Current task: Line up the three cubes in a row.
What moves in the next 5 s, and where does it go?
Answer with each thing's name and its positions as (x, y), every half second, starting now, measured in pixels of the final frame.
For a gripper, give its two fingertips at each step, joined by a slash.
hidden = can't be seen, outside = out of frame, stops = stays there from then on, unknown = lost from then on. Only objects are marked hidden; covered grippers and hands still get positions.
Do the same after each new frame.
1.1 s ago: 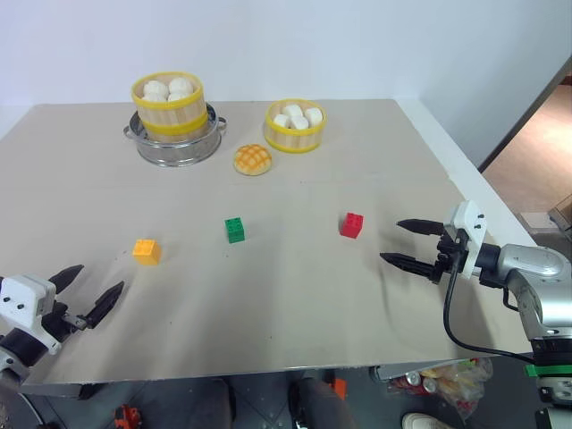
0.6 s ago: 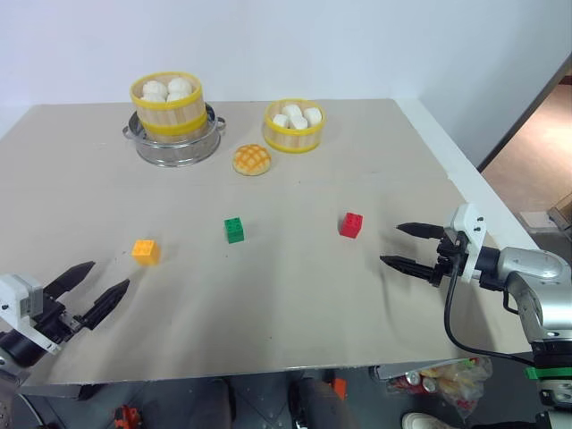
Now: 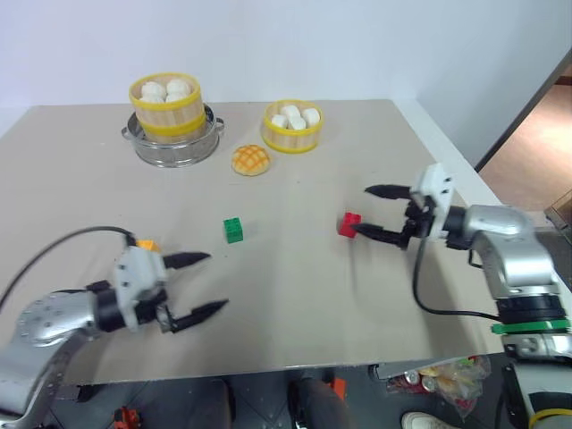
red cube: (350, 225) (350, 225) (348, 225) (330, 238) (306, 256) stops
green cube: (233, 230) (233, 230) (233, 230) (233, 230) (233, 230) (233, 230) (233, 230) (233, 230) (232, 227) (241, 236) (258, 254)
left gripper: (211, 256)/(229, 300) (243, 272)/(253, 318) (249, 271)/(259, 317) (231, 275)/(245, 318) (206, 280)/(225, 319) (203, 267)/(224, 304) (201, 210)/(225, 242) (223, 206)/(238, 234) (227, 214)/(236, 236) (240, 228)/(245, 247) (258, 245)/(261, 265)
right gripper: (364, 190)/(350, 226) (350, 207)/(338, 238) (351, 214)/(341, 236) (330, 229)/(325, 247) (302, 245)/(303, 267) (299, 238)/(299, 266) (301, 211)/(302, 250) (305, 200)/(300, 240) (310, 195)/(303, 236) (314, 195)/(306, 236) (314, 195)/(307, 236)

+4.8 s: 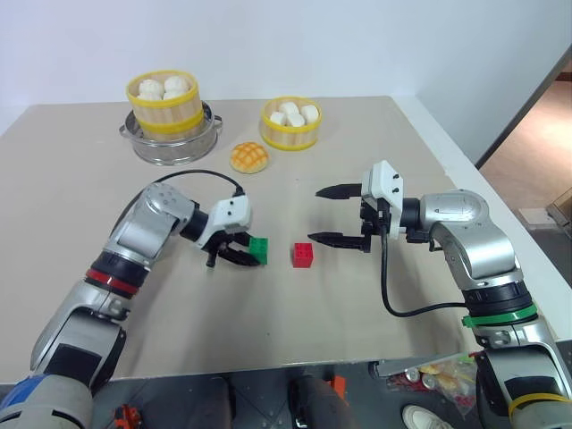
yellow cube: hidden hidden hidden hidden (140, 251) (143, 250) (139, 248) (149, 248) (199, 258) (218, 262) (215, 264)
left gripper: (256, 241)/(261, 263) (259, 249)/(261, 269) (260, 249)/(262, 274) (205, 209)/(223, 235) (122, 199)/(163, 212) (107, 240)/(149, 239) (123, 249)/(154, 252) (138, 249)/(164, 254) (194, 255)/(207, 269) (217, 255)/(223, 277) (216, 251)/(219, 281)
right gripper: (316, 194)/(307, 235) (313, 196)/(306, 237) (312, 198)/(306, 240) (308, 200)/(303, 243) (303, 206)/(302, 251) (301, 209)/(302, 253) (306, 209)/(306, 252) (307, 206)/(307, 249) (309, 203)/(308, 246) (312, 205)/(312, 248) (315, 206)/(314, 249)

